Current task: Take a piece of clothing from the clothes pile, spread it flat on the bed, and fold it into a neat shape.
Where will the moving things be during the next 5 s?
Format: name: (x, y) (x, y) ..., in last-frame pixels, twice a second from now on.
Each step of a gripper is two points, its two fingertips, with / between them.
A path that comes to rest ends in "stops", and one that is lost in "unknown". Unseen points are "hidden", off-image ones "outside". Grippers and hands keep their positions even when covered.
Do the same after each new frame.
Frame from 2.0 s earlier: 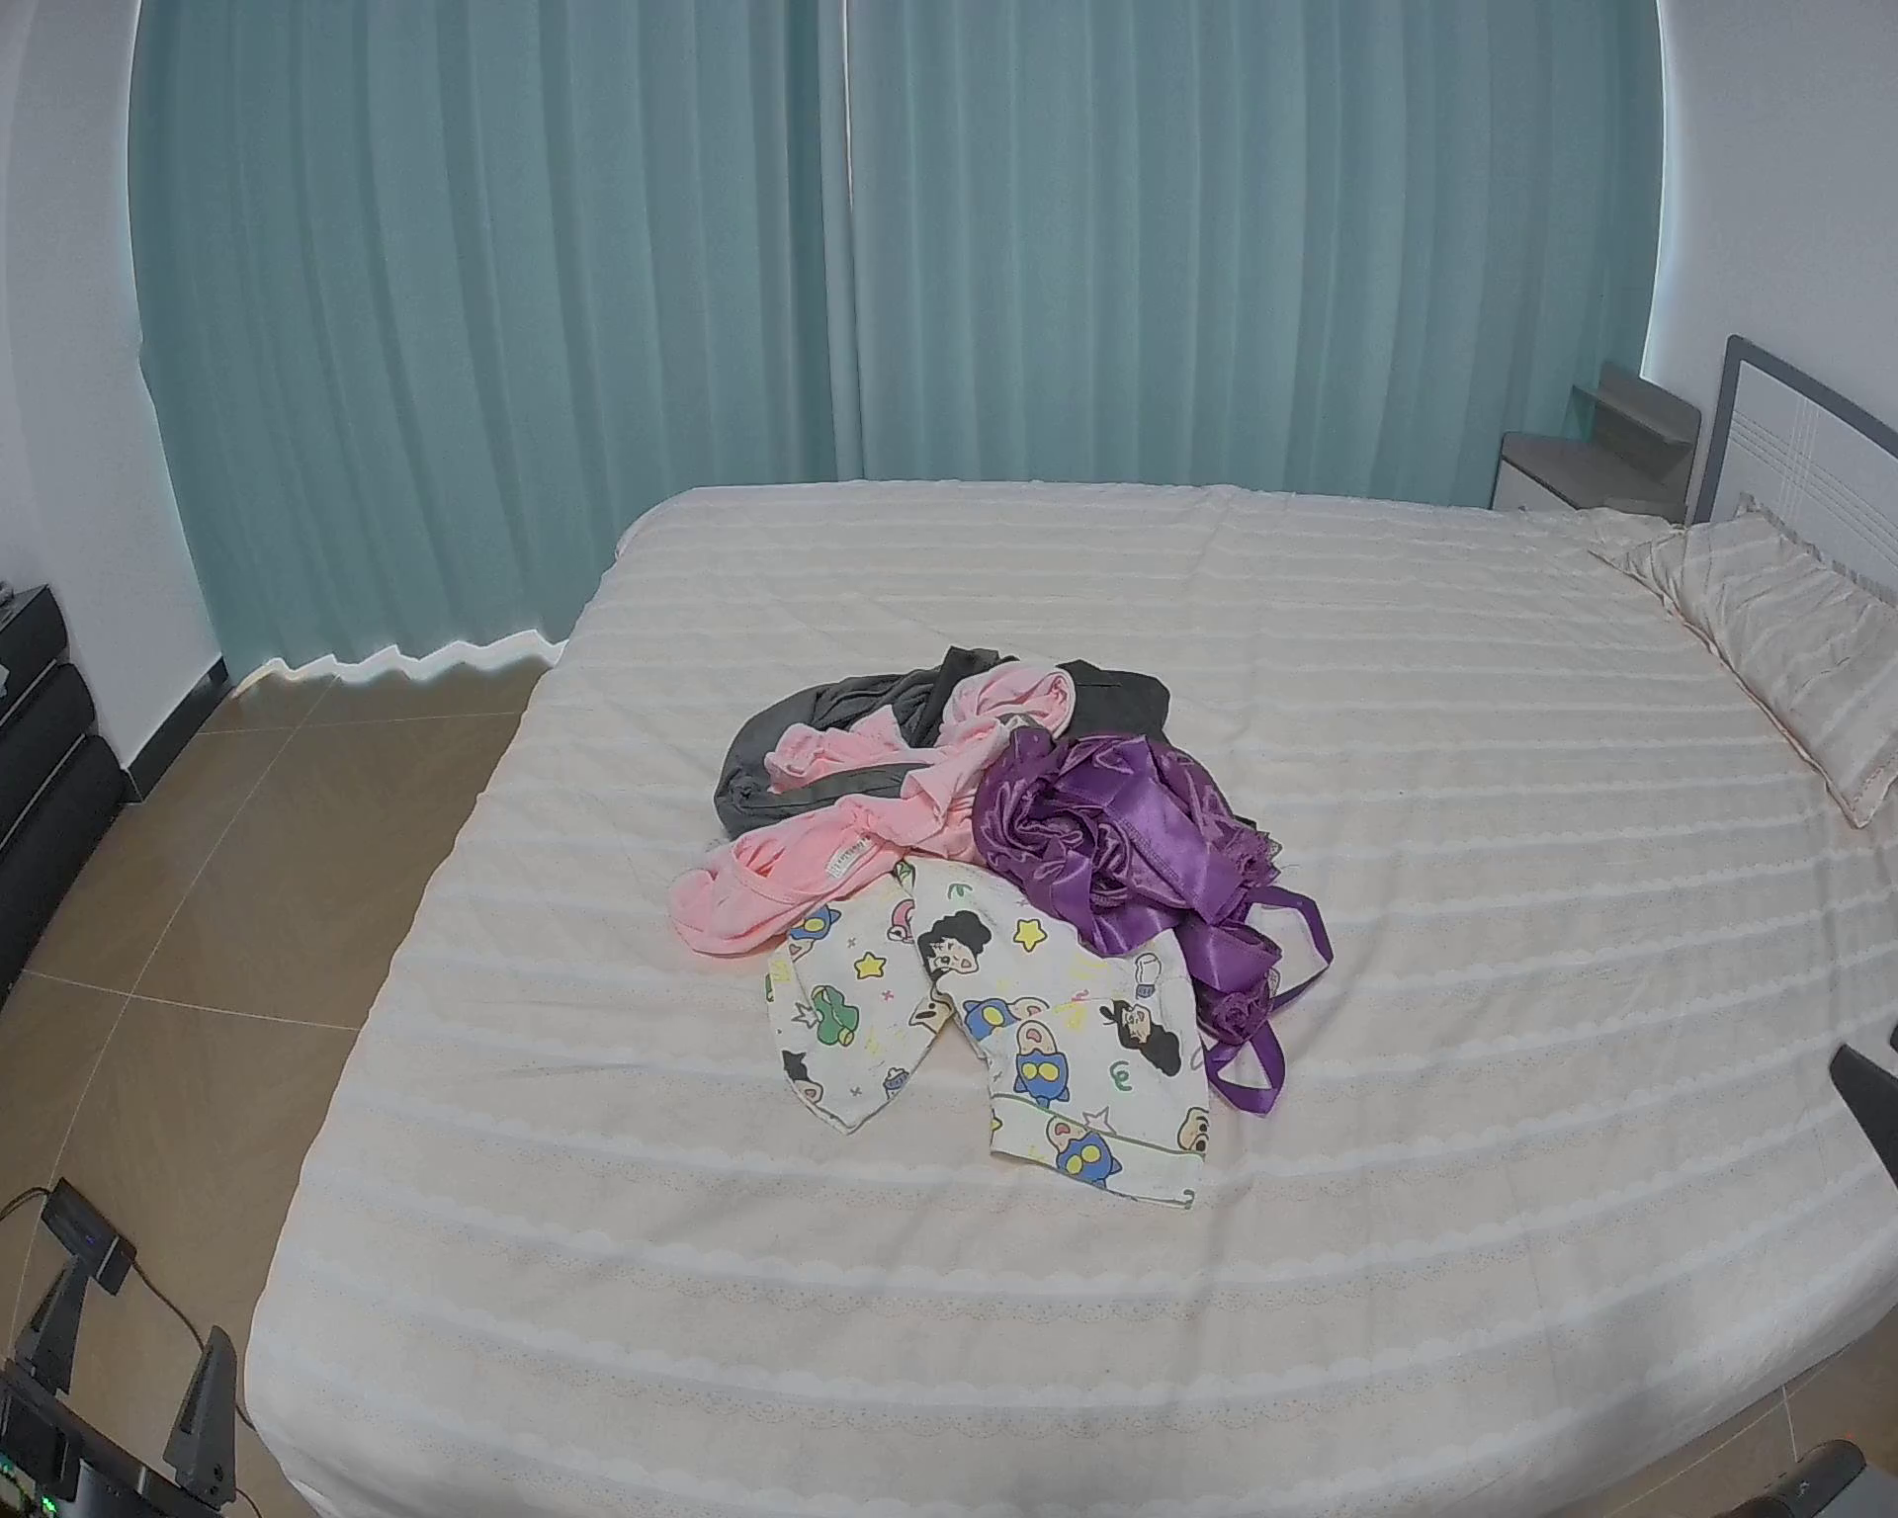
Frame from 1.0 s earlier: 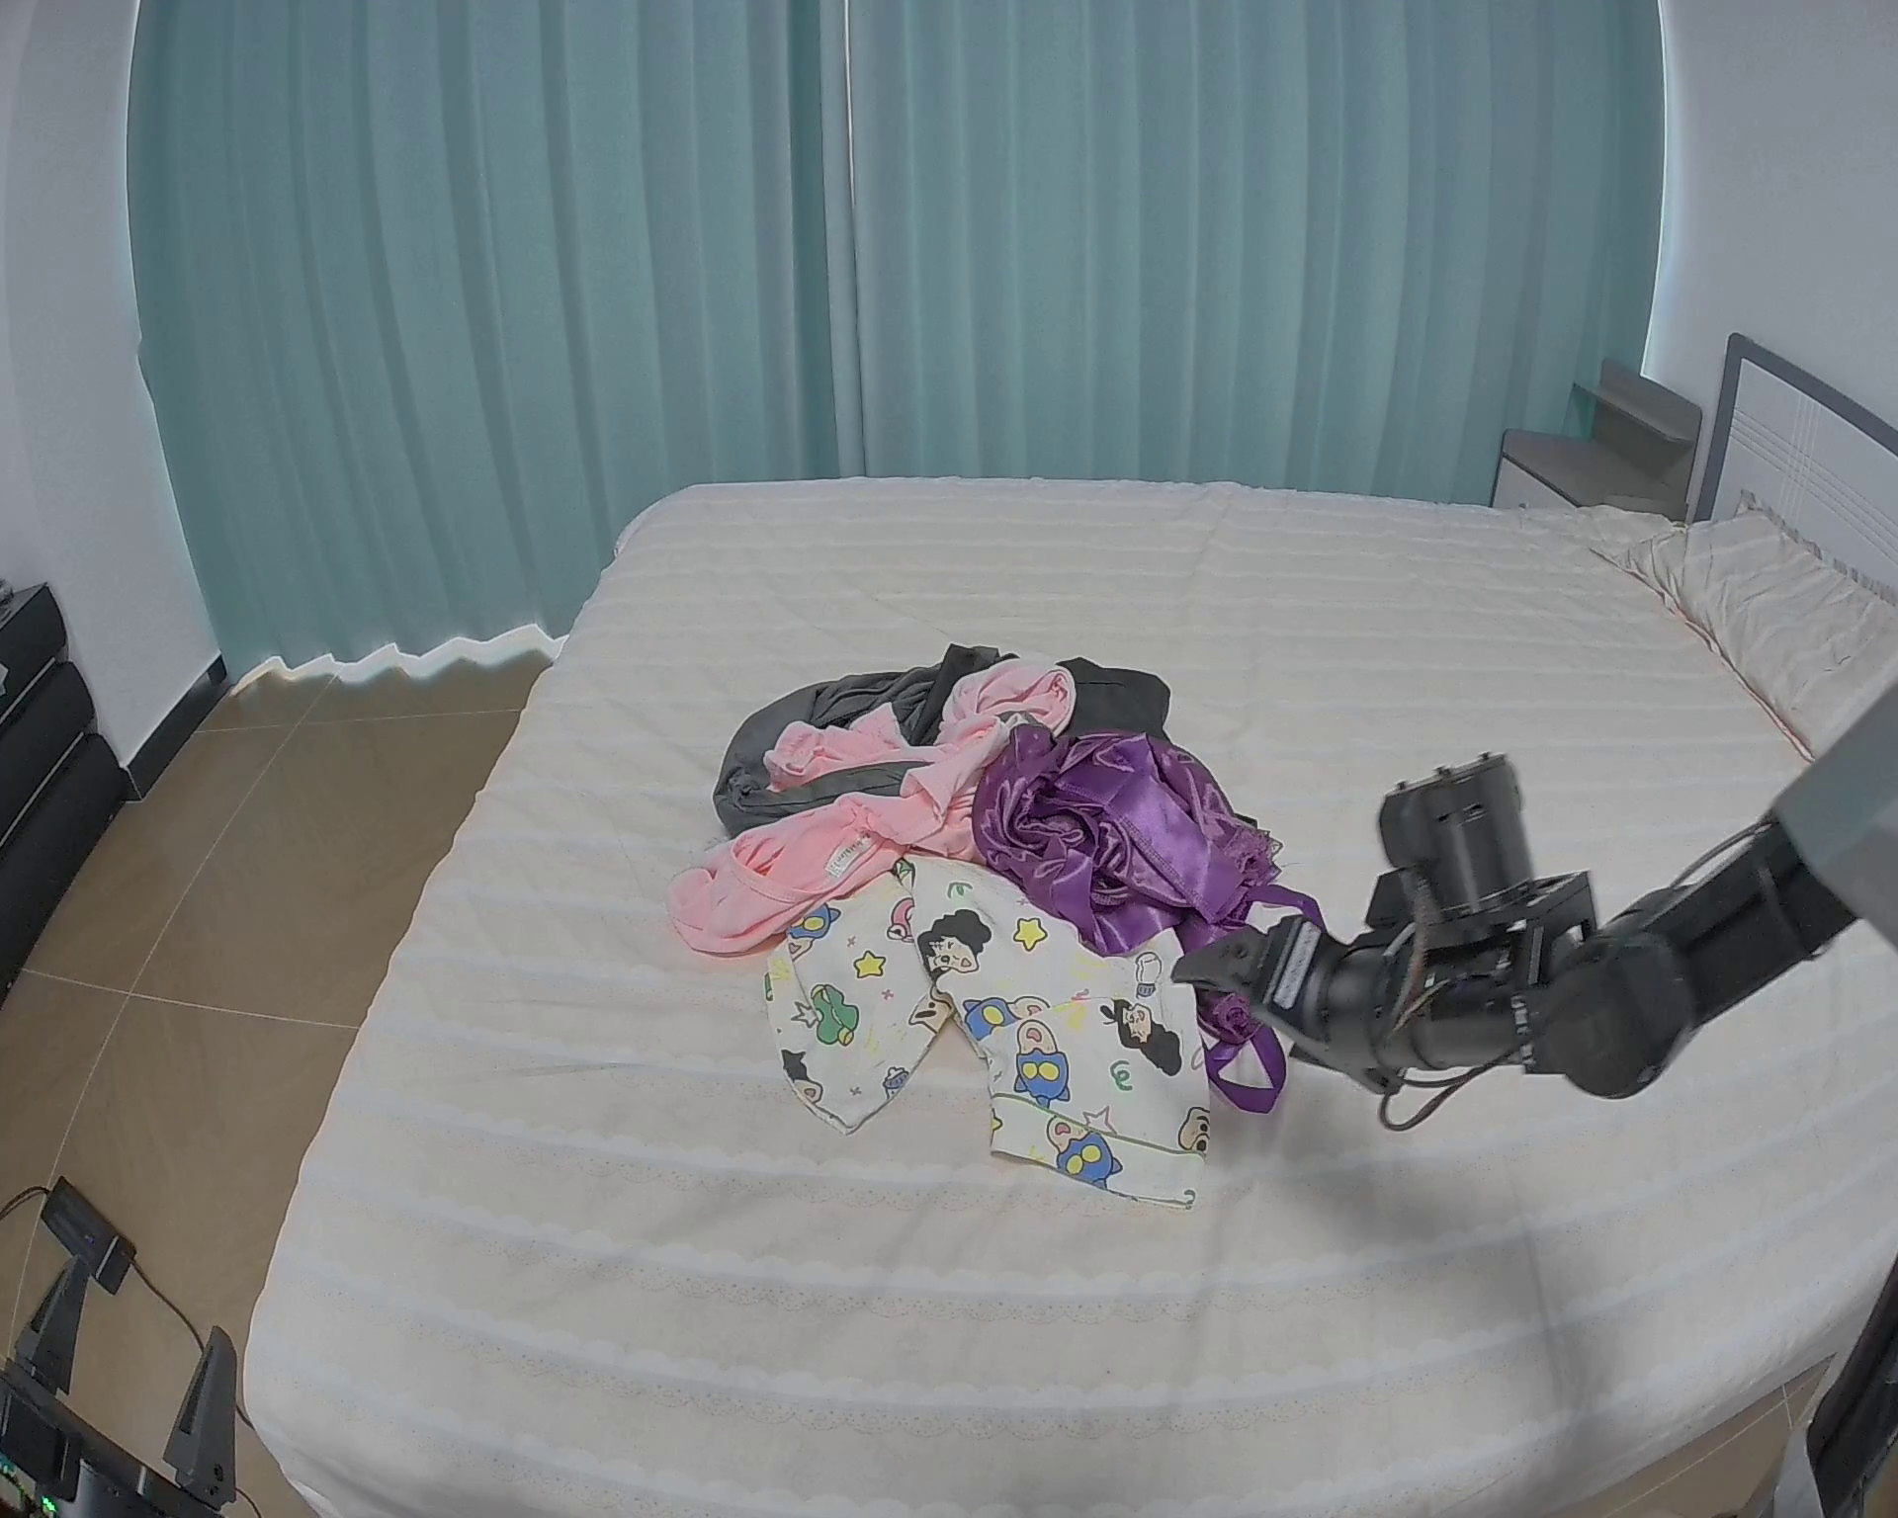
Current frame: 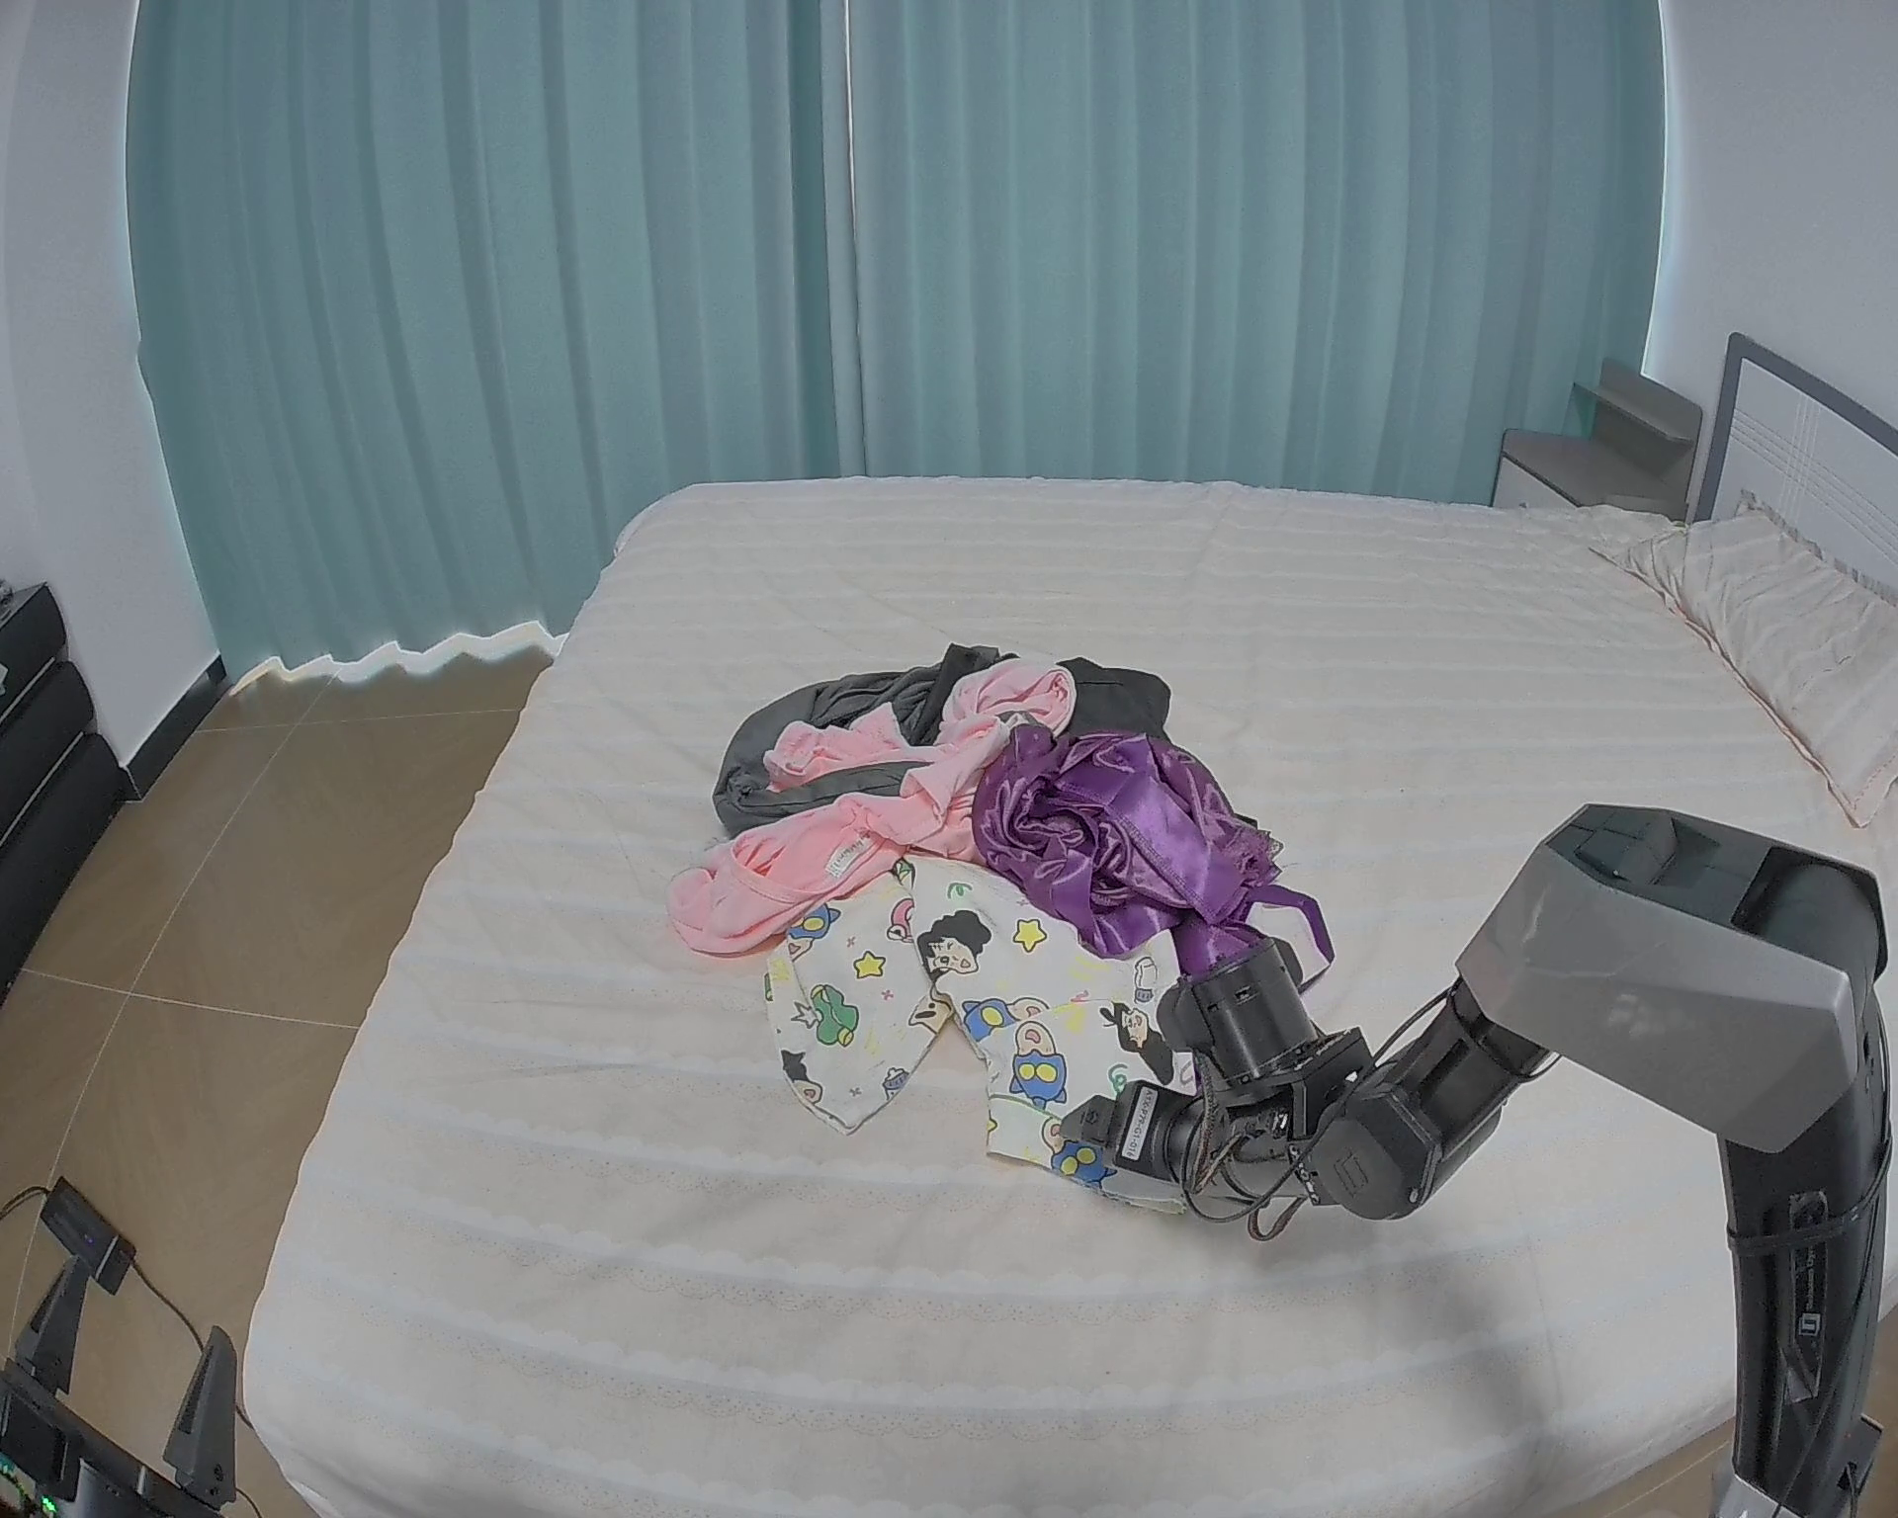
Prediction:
white cartoon-print pajama shirt: (993, 1008) (993, 1008) (993, 1008) (991, 1006) (992, 1005) (1006, 1016) (1044, 1035) (1088, 1042) (1121, 1027) (1145, 980) (1163, 961)
robot's left gripper: (85, 1263)/(218, 1331) (84, 1263)/(217, 1330) (84, 1263)/(217, 1330) (84, 1263)/(217, 1331) (84, 1263)/(217, 1330) (85, 1263)/(218, 1331) (47, 1218)/(172, 1296) (193, 1107)/(323, 1259) (523, 1054)/(657, 1186) (804, 1089)/(955, 1161) (838, 1057)/(991, 1102)
robot's right gripper: (1073, 1126)/(1195, 1166) (1091, 1130)/(1214, 1169) (1014, 1110)/(1140, 1147) (1048, 1132)/(1084, 1142) (1098, 1135)/(1107, 1138) (1174, 1130)/(1183, 1132) (1341, 1064)/(1347, 1065) (1393, 1034)/(1397, 1034) (1399, 921)/(1403, 923) (1378, 752)/(1382, 756) (1368, 695)/(1371, 701)

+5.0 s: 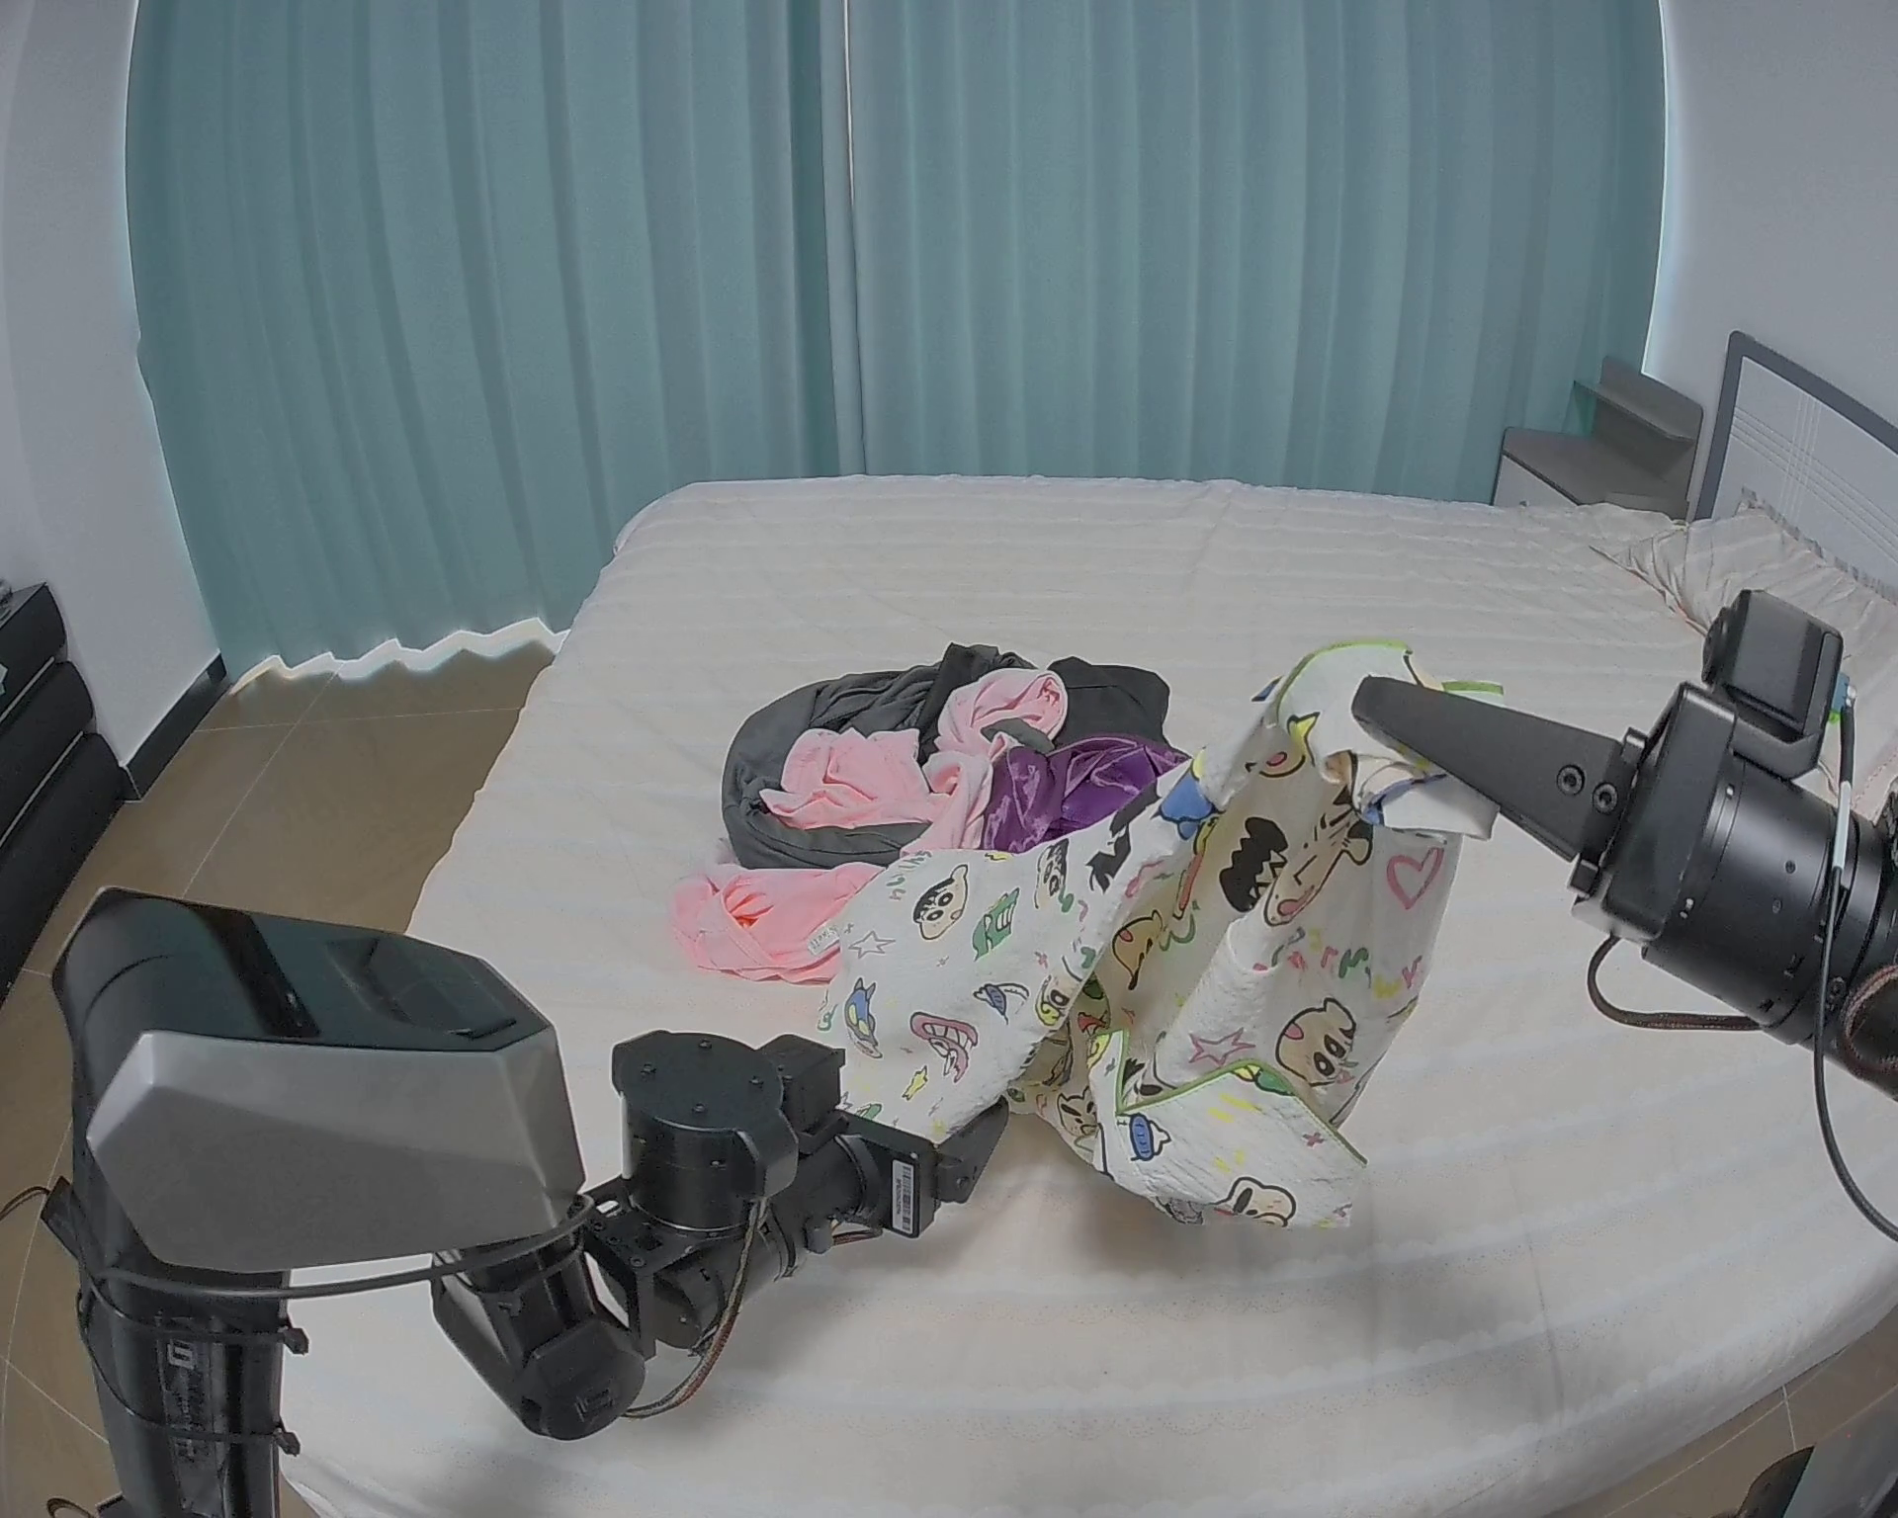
white cartoon-print pajama shirt: (1163, 961) (1180, 955) (1192, 967) (1153, 1015) (1089, 1028) (1059, 1028) (1049, 1083) (1045, 1083) (1038, 1055) (1030, 1042) (1011, 1044)
robot's left gripper: (838, 1057)/(991, 1102) (832, 1044)/(978, 1066) (838, 1112)/(891, 1116) (768, 1029)/(775, 1029) (622, 843)/(630, 841) (646, 889)/(653, 887) (725, 980)/(732, 980) (728, 990)/(736, 989) (716, 979)/(723, 978) (716, 983)/(724, 983) (714, 967)/(722, 966)
robot's right gripper: (1368, 695)/(1371, 701) (1383, 658)/(1386, 664) (1414, 656)/(1418, 663) (1406, 771)/(1411, 777) (1447, 622)/(1452, 631) (1361, 820)/(1365, 827) (1313, 895)/(1318, 901) (1301, 903)/(1306, 909) (1325, 867)/(1330, 872) (1336, 855)/(1340, 860) (1340, 850)/(1345, 855)

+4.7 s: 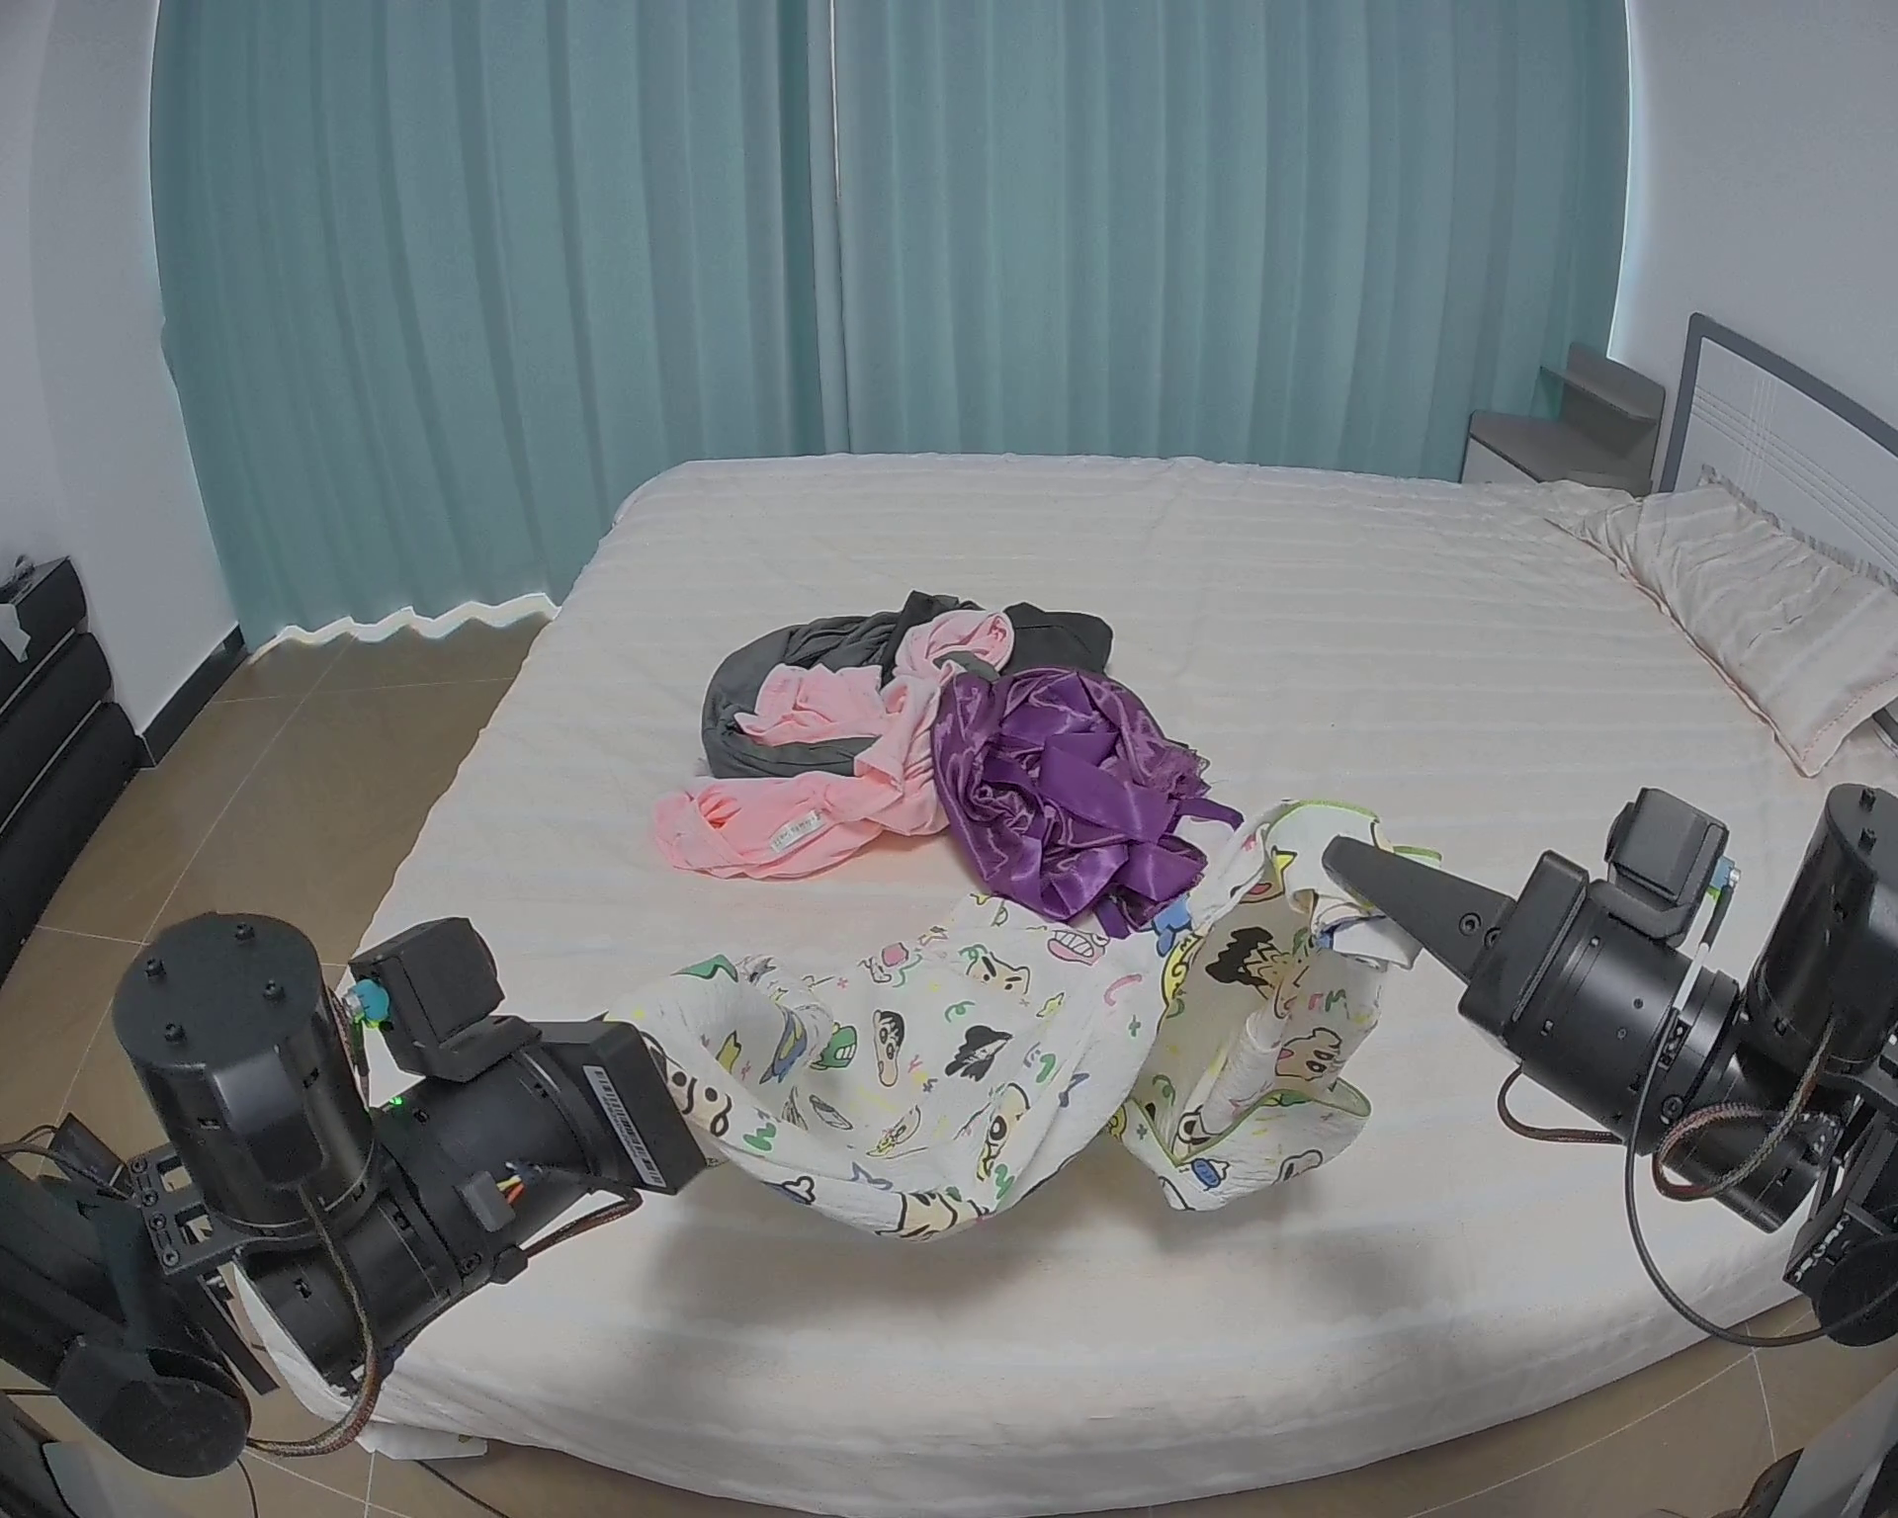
white cartoon-print pajama shirt: (1026, 1041) (1000, 1046) (975, 1051) (958, 1064) (943, 1079) (934, 1090) (935, 1094) (949, 1074) (972, 1044) (1014, 1032) (1082, 901)
robot's left gripper: (716, 980)/(724, 979) (712, 962)/(719, 961) (712, 960)/(719, 960) (709, 957)/(717, 957) (709, 957)/(716, 956) (708, 957)/(716, 957) (708, 959)/(716, 958) (677, 918)/(684, 916) (564, 824)/(571, 823) (435, 741)/(442, 740) (341, 642)/(347, 639)
robot's right gripper: (1337, 853)/(1342, 859) (1341, 849)/(1346, 854) (1348, 843)/(1352, 849) (1359, 833)/(1364, 838) (1364, 828)/(1368, 834) (1374, 818)/(1378, 824) (1377, 814)/(1381, 820) (1409, 788)/(1413, 794) (1498, 722)/(1499, 727) (1635, 665)/(1630, 670) (1786, 416)/(1779, 424)

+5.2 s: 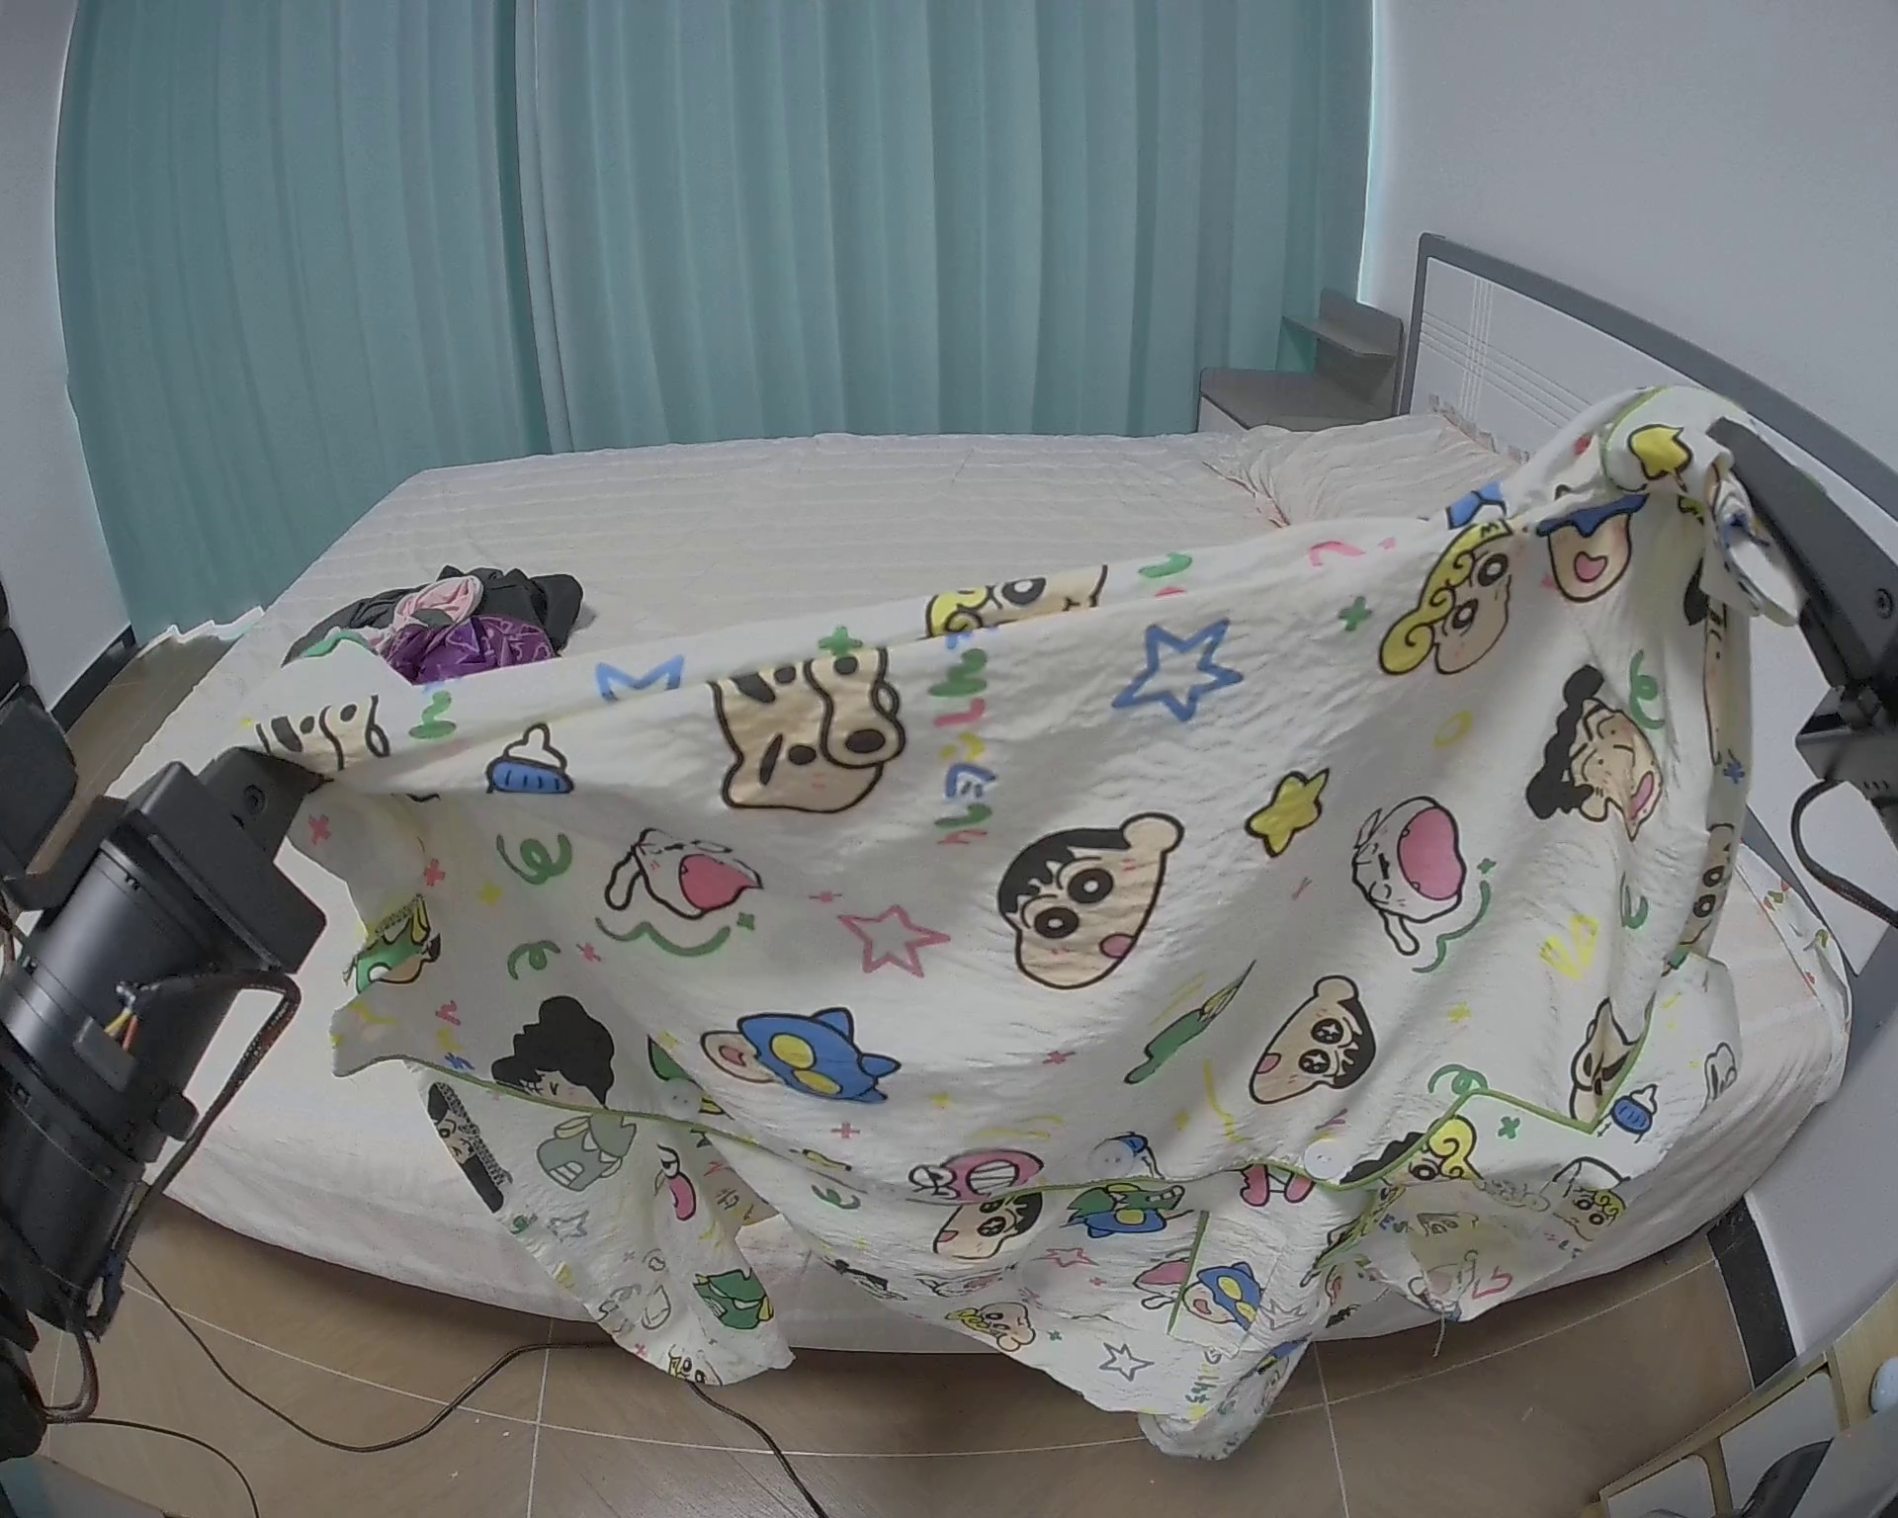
white cartoon-print pajama shirt: (1068, 916) (1044, 898) (1035, 916) (1037, 1011) (1033, 1076) (1025, 1119) (1017, 1162) (1011, 1189) stops
robot's left gripper: (352, 658)/(358, 655) (470, 745)/(476, 741) (571, 661)/(577, 658) (644, 727)/(649, 725) (679, 824)/(684, 822) (697, 894)/(702, 892) (694, 924)/(721, 912) (597, 932)/(698, 881) (524, 887)/(619, 820) (485, 972)/(564, 861) (518, 1064)/(579, 931)
robot's right gripper: (1713, 433)/(1709, 441) (1498, 435)/(1501, 443) (1431, 463)/(1436, 470) (1376, 514)/(1381, 520) (1352, 658)/(1357, 662) (1329, 734)/(1334, 739) (1310, 787)/(1317, 793) (1277, 757)/(1354, 826) (1358, 824)/(1433, 896) (1421, 1000)/(1491, 1063) (1380, 1106)/(1452, 1136)

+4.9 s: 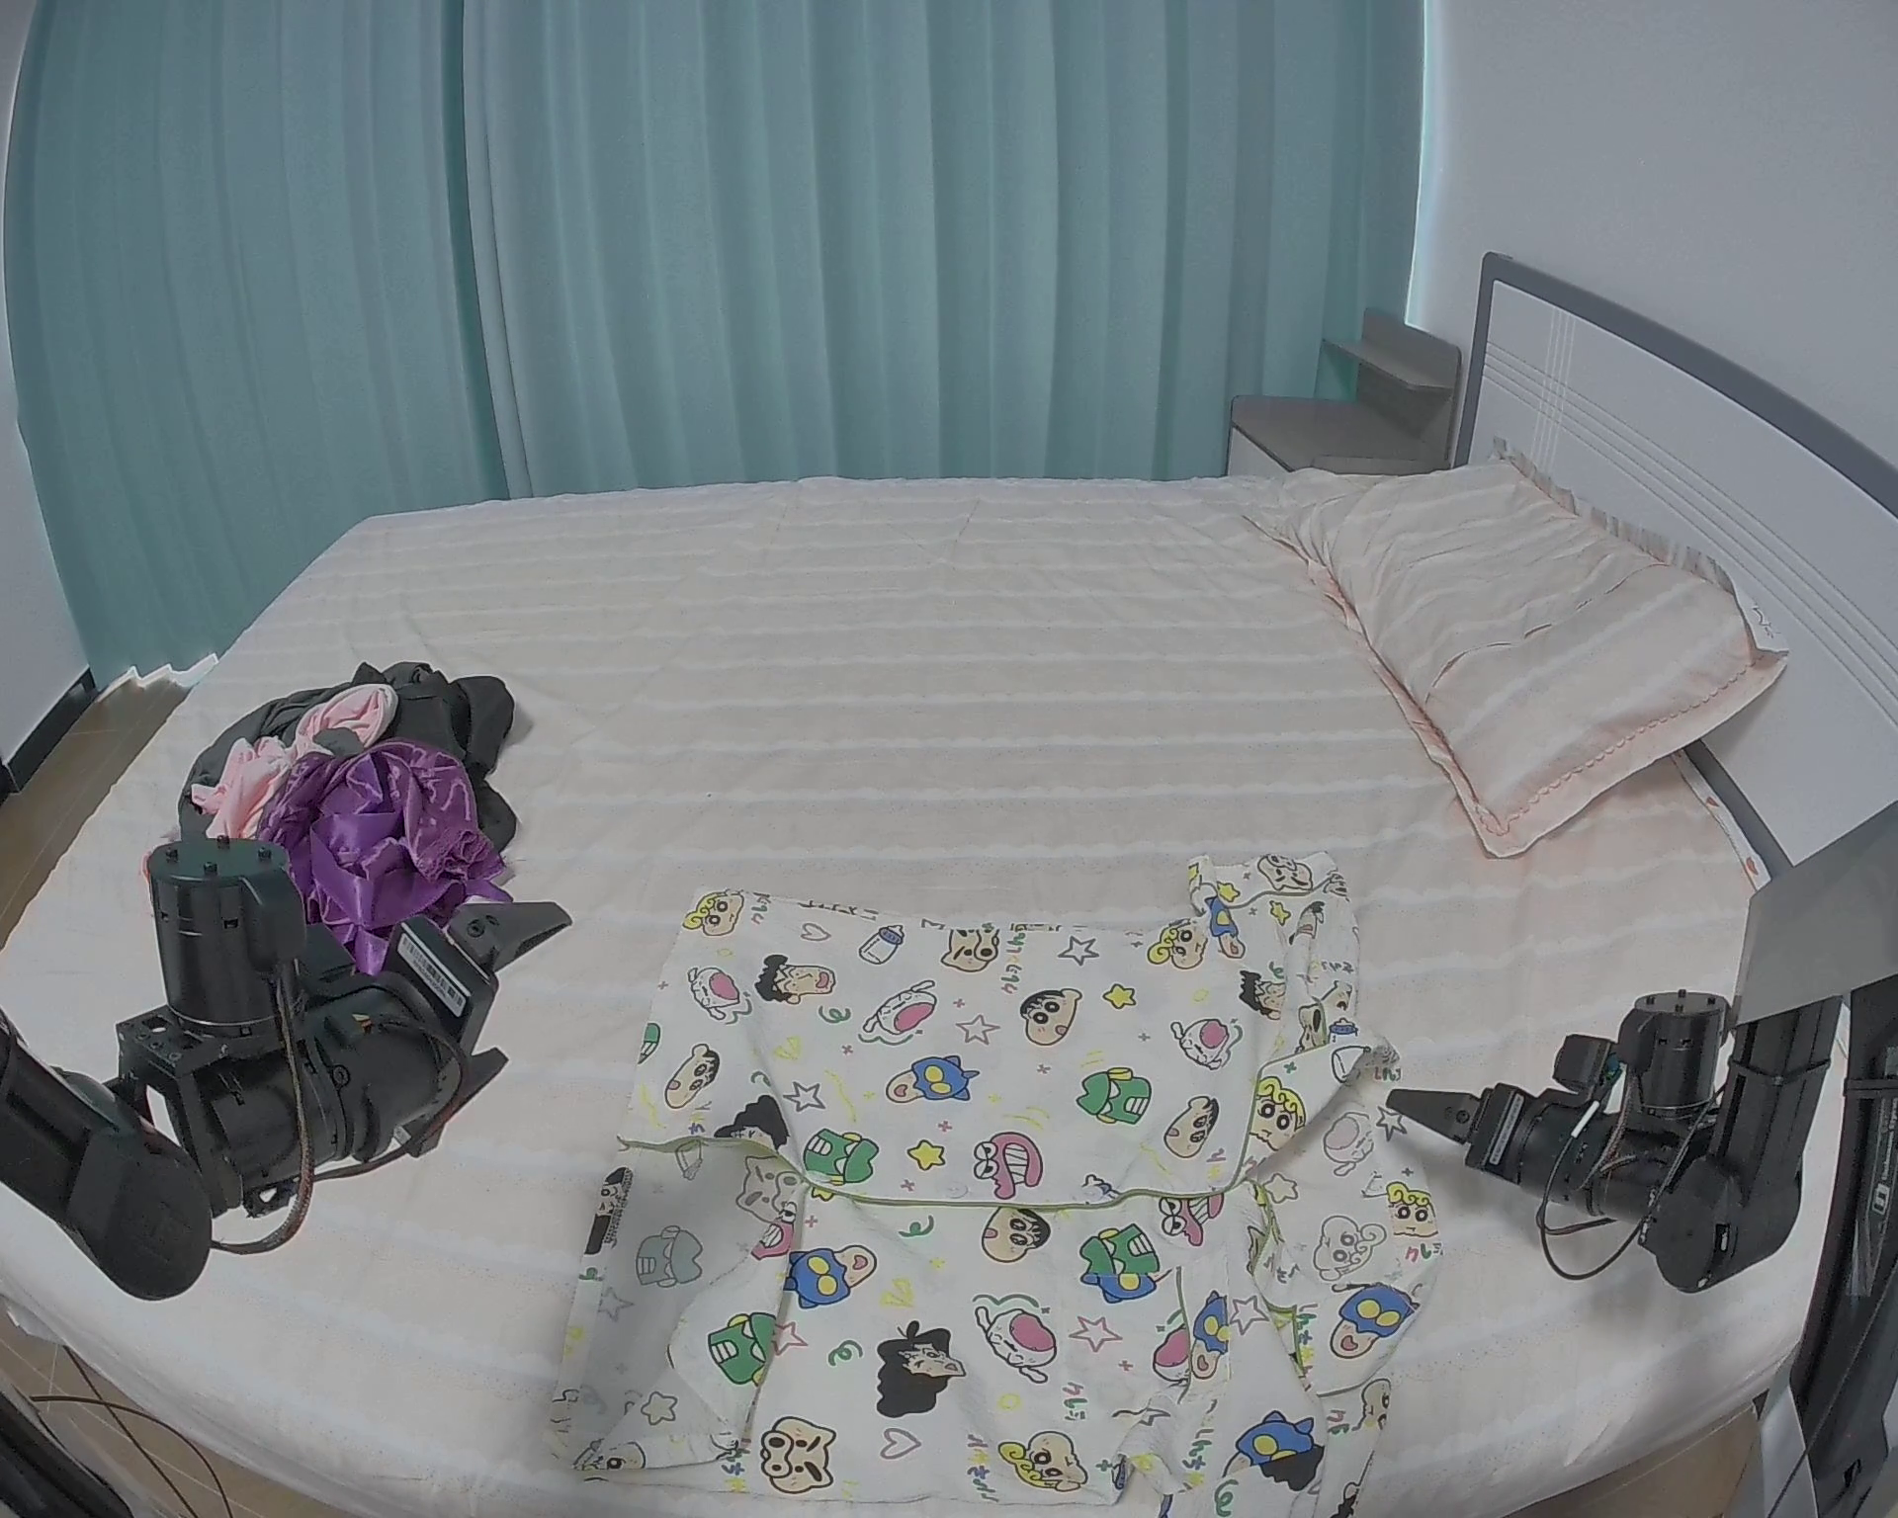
white cartoon-print pajama shirt: (1011, 1189) (1011, 1189) (1011, 1189) (1033, 1189) (1051, 1189) stops
robot's left gripper: (504, 1054)/(564, 922) (527, 1074)/(588, 942) (531, 1082)/(594, 951) (526, 1085)/(591, 956) (526, 1084)/(592, 956) (526, 1085)/(592, 956) (578, 1206)/(659, 1093) (644, 1353)/(743, 1256) (672, 1338)/(786, 1261) (694, 1346)/(793, 1292) (696, 1302)/(702, 1299)
robot's right gripper: (1393, 1098)/(1464, 1131) (1356, 1131)/(1429, 1159) (1388, 1149)/(1398, 1153) (1496, 1096)/(1499, 1098) (1548, 1079)/(1550, 1081) (1564, 1111)/(1566, 1113) (1545, 1062)/(1614, 1096) (1508, 1077)/(1582, 1102) stops

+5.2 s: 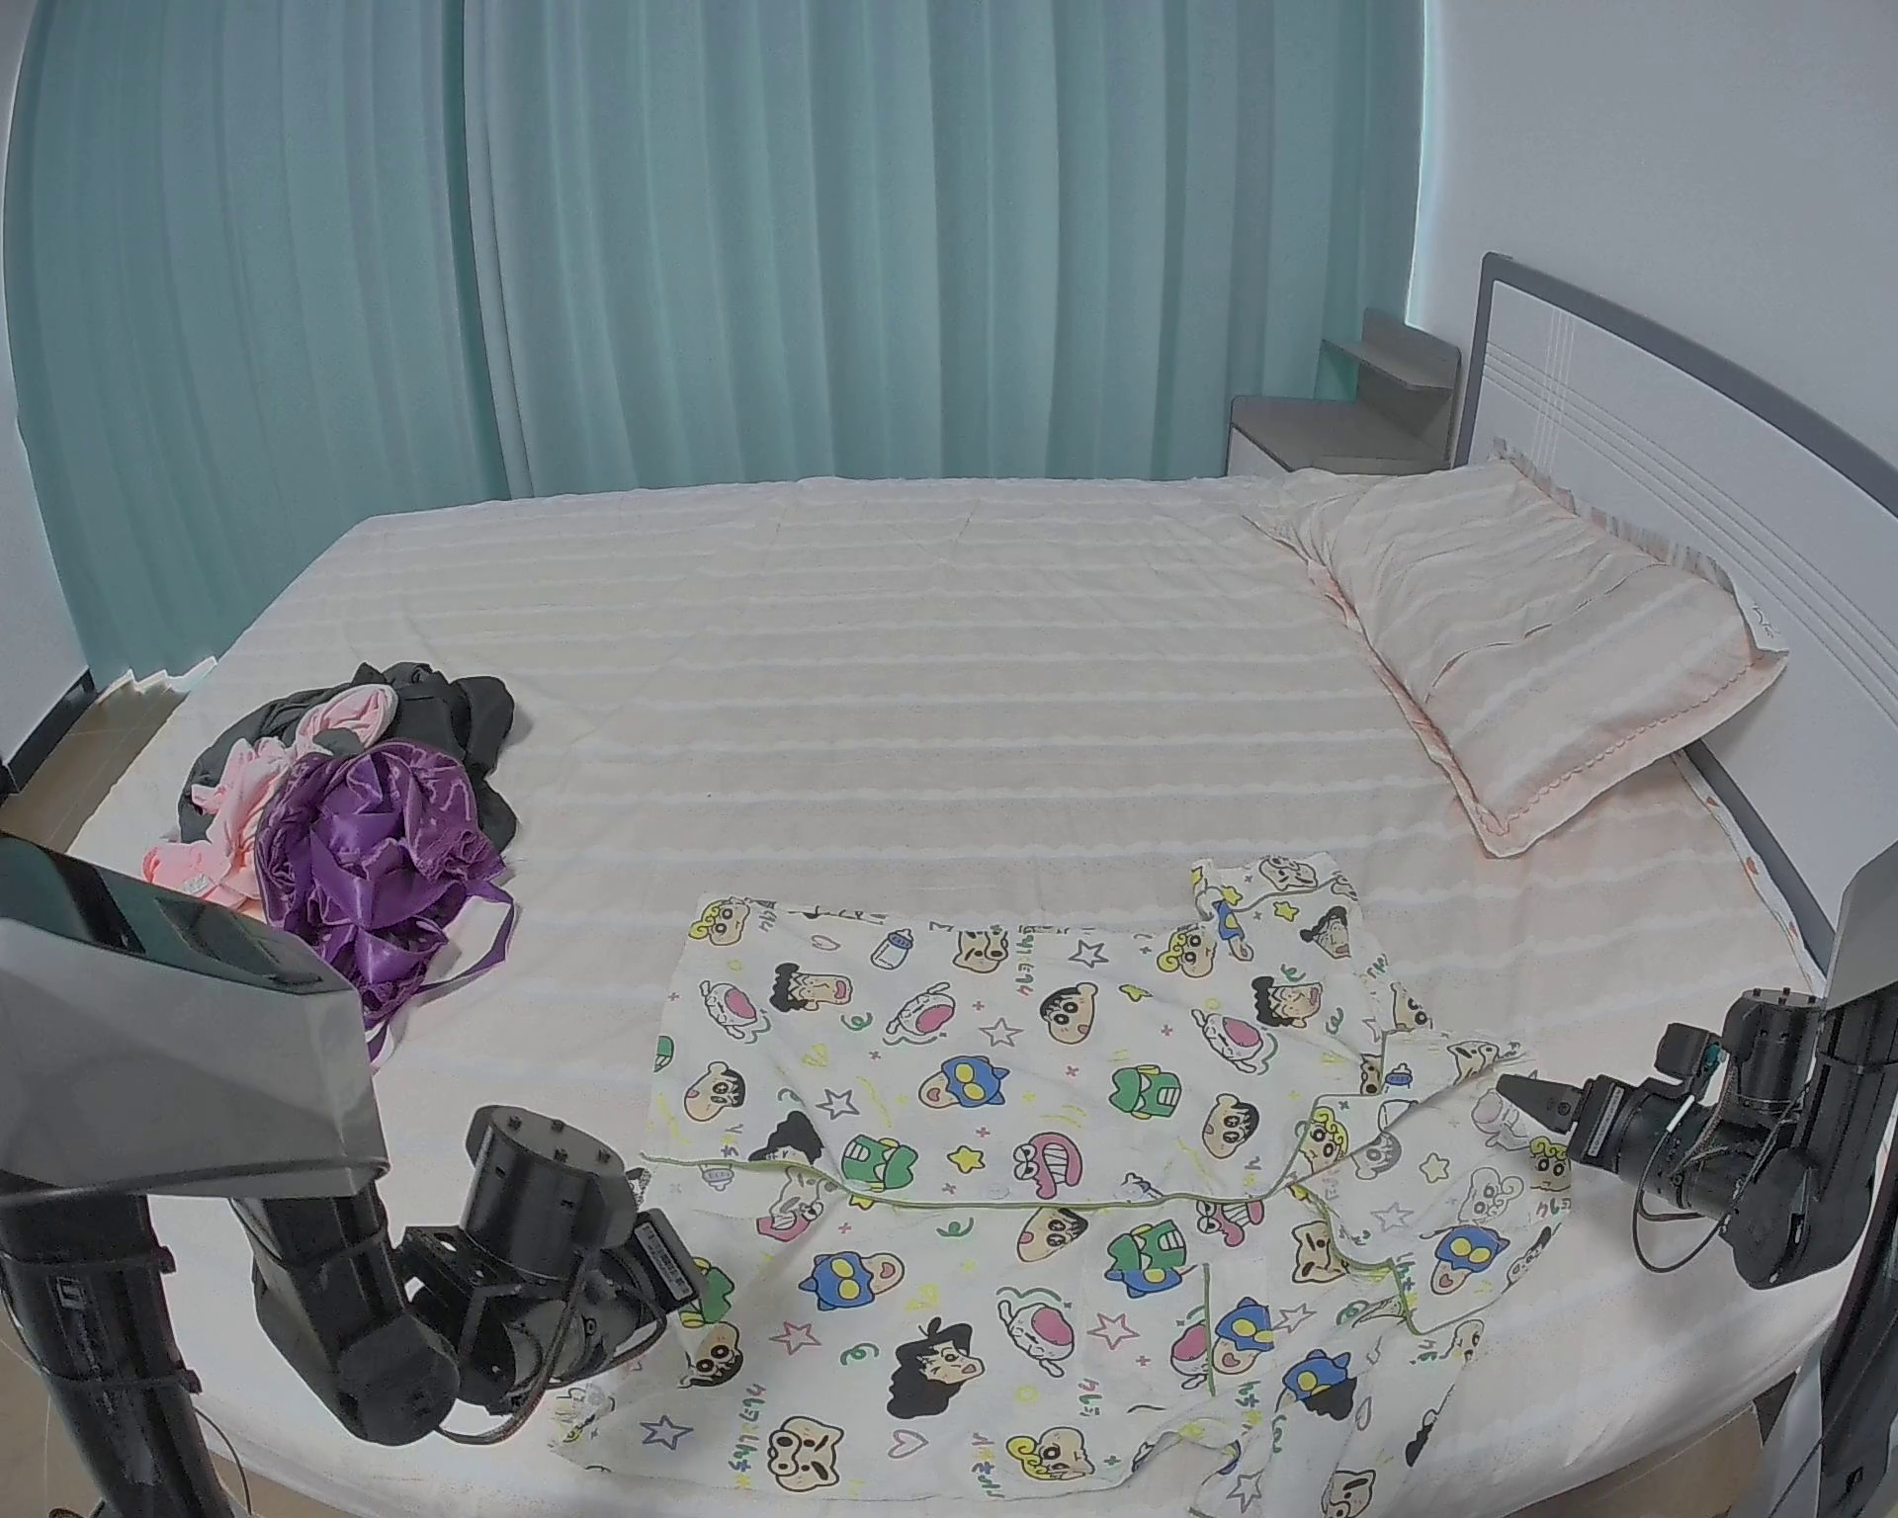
white cartoon-print pajama shirt: (1059, 1192) (1056, 1192) (1054, 1192) (1053, 1192) (1054, 1150) (1057, 1081) (1059, 1024) stops
robot's left gripper: (664, 1261)/(670, 1258) (626, 1180)/(631, 1178) (606, 1182)/(611, 1180) (511, 1202)/(603, 1133) (495, 1261)/(560, 1161) (505, 1300)/(571, 1199) (516, 1323)/(587, 1225) stops
robot's right gripper: (1506, 1082)/(1579, 1108) (1507, 1080)/(1579, 1106) (1507, 1080)/(1580, 1106) (1517, 1072)/(1589, 1100) (1501, 1073)/(1578, 1095) (1487, 1134)/(1560, 1168) (1381, 1229)/(1466, 1248) (1268, 1307)/(1371, 1313) (1262, 1264)/(1359, 1287) (1332, 1280)/(1334, 1280) (1406, 1241)/(1409, 1241)

